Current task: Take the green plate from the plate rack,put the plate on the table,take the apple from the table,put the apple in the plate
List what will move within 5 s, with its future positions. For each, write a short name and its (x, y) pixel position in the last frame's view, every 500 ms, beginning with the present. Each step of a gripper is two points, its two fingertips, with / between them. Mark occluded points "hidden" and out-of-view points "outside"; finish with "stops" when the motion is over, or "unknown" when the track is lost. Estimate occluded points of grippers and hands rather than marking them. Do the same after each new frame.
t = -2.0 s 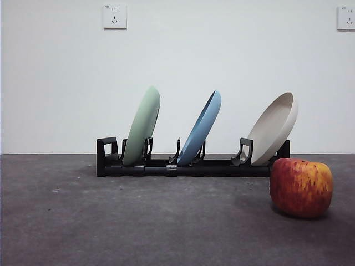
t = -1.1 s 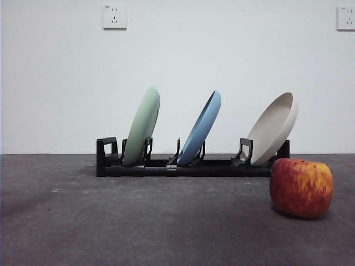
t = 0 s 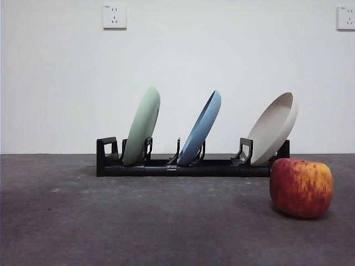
green plate: (142, 126) (142, 126) (142, 126) (142, 126) (142, 126) (142, 126) (142, 126) (142, 125) (143, 124) (145, 89) (127, 49)
left gripper: outside outside outside (98, 23)/(126, 0) (128, 76)/(159, 59) (137, 109)/(166, 97) (141, 116)/(163, 108) (148, 112)/(158, 110) (149, 106)/(153, 107) (149, 66)/(153, 67) (135, 22)/(140, 23)

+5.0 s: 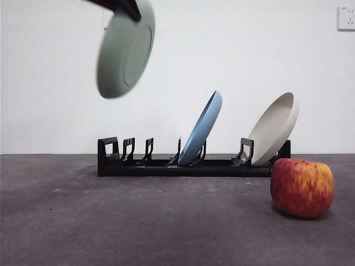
green plate: (126, 47) (128, 50) (148, 116) (169, 176) (171, 190) (172, 193) stops
left gripper: (135, 21)/(139, 22) (143, 32)/(145, 36) (162, 112)/(164, 118) (177, 183)/(179, 192) (178, 203)/(180, 216) (181, 185)/(190, 204) (174, 107)/(194, 122) outside outside outside outside
right gripper: outside outside outside outside outside outside outside (314, 60)/(354, 75) (283, 123)/(333, 137) (273, 168)/(321, 175) (280, 185)/(327, 184)

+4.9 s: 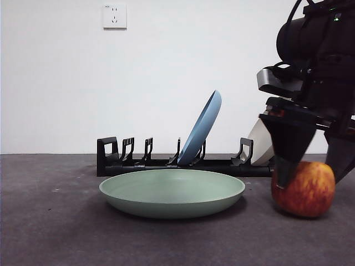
red-yellow apple: (303, 188) (299, 163) (220, 122) (183, 175) (180, 175) stops
right gripper: (280, 188)/(327, 187) (277, 162)/(322, 161) (200, 119)/(241, 122) (163, 177)/(204, 172) (158, 167)/(208, 168) (214, 42)/(267, 66) outside outside outside outside outside

